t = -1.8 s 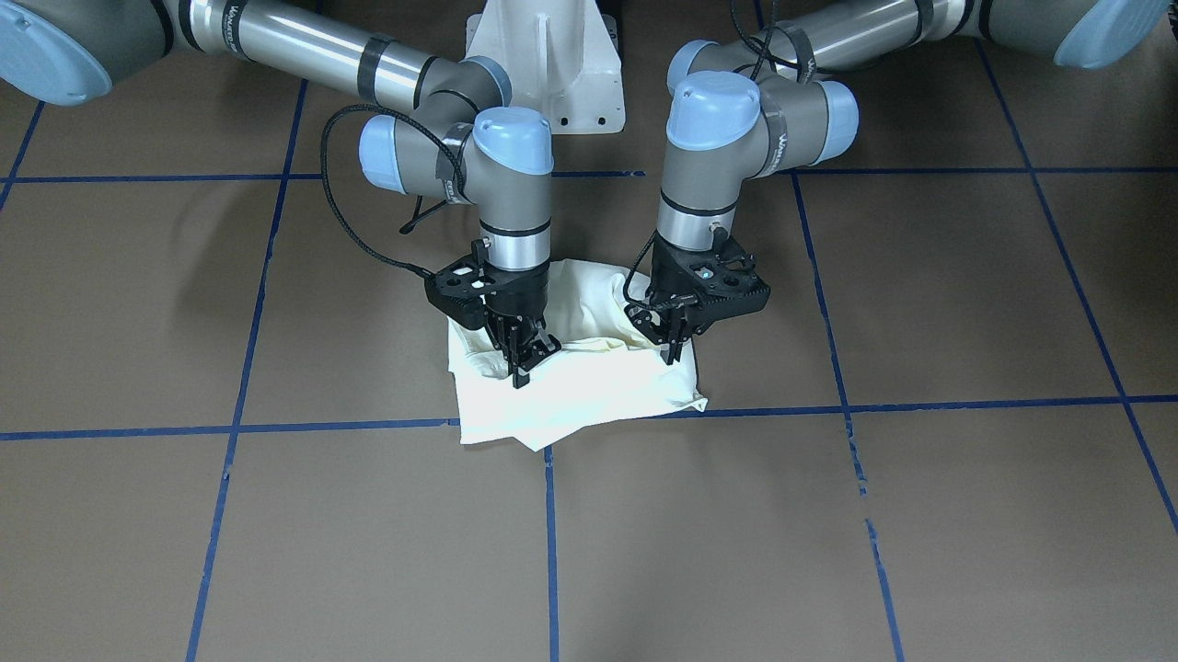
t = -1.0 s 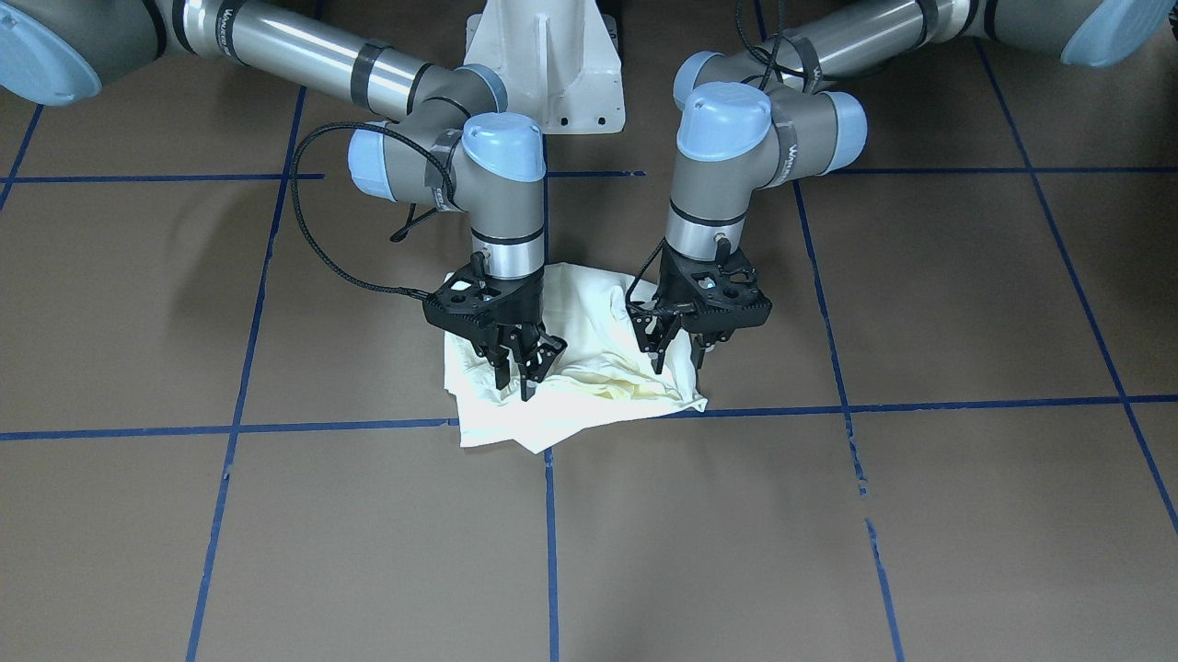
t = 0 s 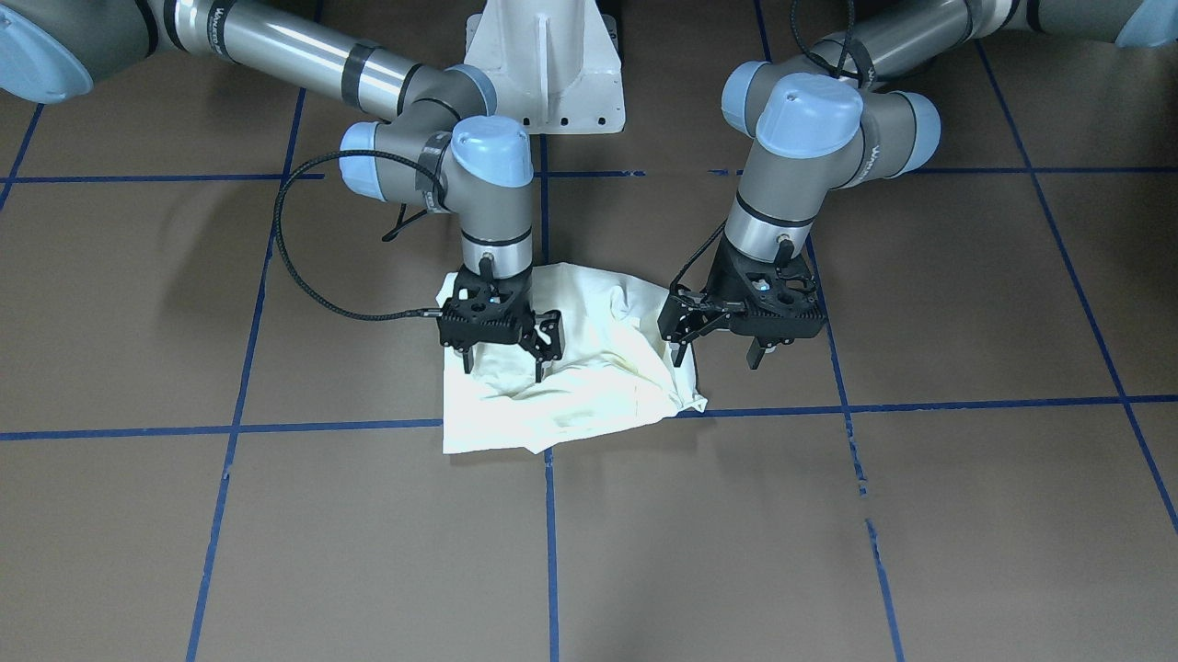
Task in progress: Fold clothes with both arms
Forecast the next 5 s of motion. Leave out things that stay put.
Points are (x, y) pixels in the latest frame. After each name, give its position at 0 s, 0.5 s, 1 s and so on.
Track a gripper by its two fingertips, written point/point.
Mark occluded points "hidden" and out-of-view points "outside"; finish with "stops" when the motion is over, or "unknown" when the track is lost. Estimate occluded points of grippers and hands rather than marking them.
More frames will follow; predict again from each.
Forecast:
robot's left gripper: (747, 366)/(677, 363) (746, 363)/(676, 360) (746, 362)/(676, 359) (746, 361)/(675, 358) (746, 360)/(676, 356) (747, 358)/(677, 355) (734, 352)/(665, 348) (698, 329)/(636, 316) (664, 314)/(621, 306) (652, 320)/(633, 316) (651, 325)/(650, 324)
robot's right gripper: (537, 378)/(473, 370) (501, 438)/(436, 422) (531, 432)/(478, 412) (533, 420)/(496, 403) (526, 421)/(506, 412) (507, 432)/(506, 431) (511, 443)/(494, 437) (539, 442)/(476, 422) stops

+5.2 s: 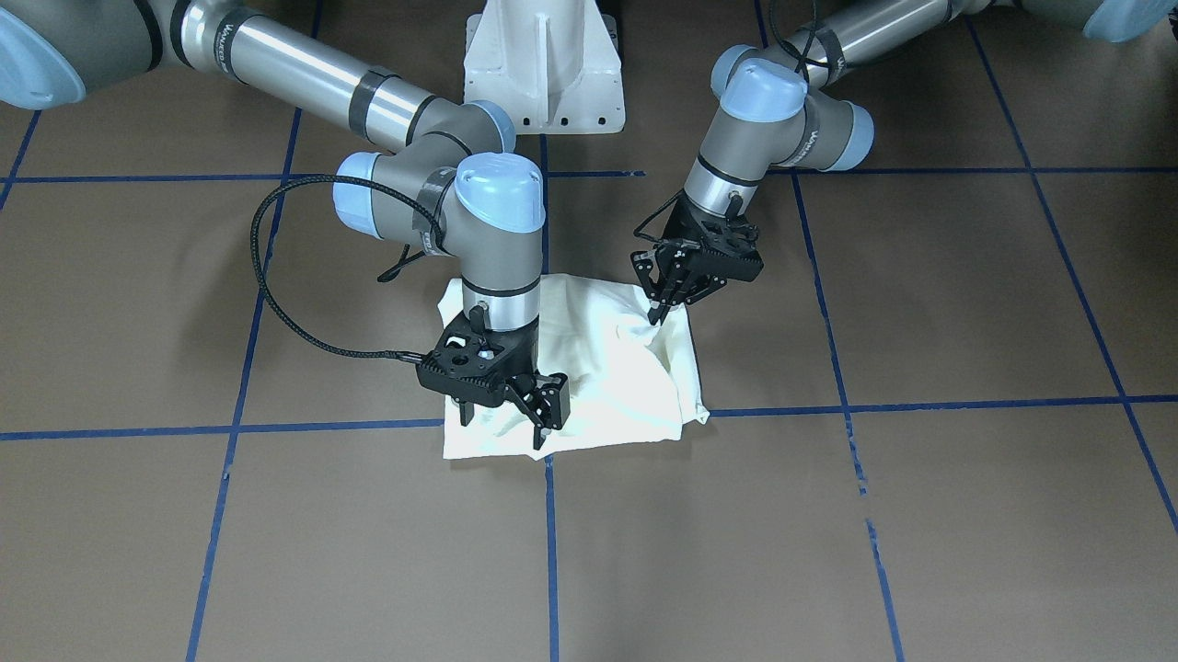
white folded shirt: (569, 366) (572, 364) (578, 359) (590, 350) stops
robot's left gripper: (654, 323)/(653, 323) (669, 310)/(668, 309) (667, 296)/(667, 296) (672, 275)/(671, 275) (672, 253)/(649, 241) (663, 234)/(618, 210) (657, 248)/(611, 230) (668, 260)/(622, 246) (673, 265)/(627, 253) (679, 257)/(629, 244) (767, 248)/(700, 232)
robot's right gripper: (536, 444)/(470, 423) (534, 445)/(468, 424) (531, 446)/(466, 424) (530, 446)/(464, 424) (531, 445)/(465, 424) (528, 441)/(463, 420) (529, 439)/(463, 419) (526, 440)/(461, 419) (526, 439)/(460, 419) (520, 428)/(451, 413) (401, 400)/(320, 398)

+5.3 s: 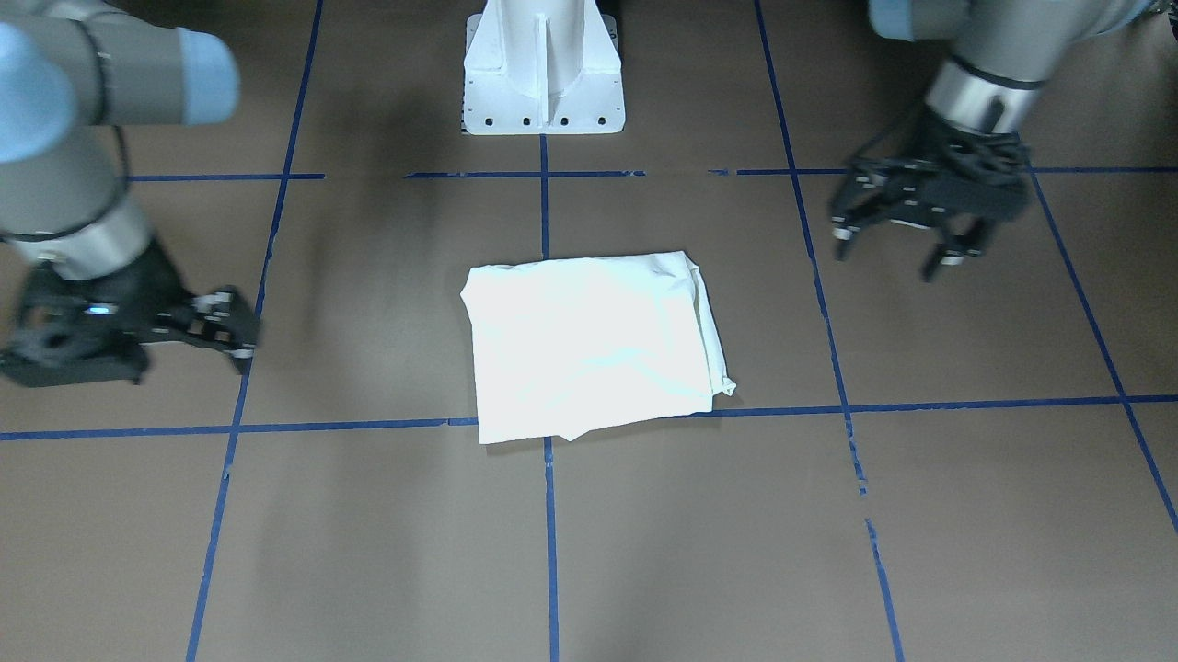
robot's left gripper: (916, 278)/(837, 258) outside/(1146, 303) outside outside outside outside outside outside stops
robot's right gripper: (248, 368)/(153, 378) outside outside outside stops

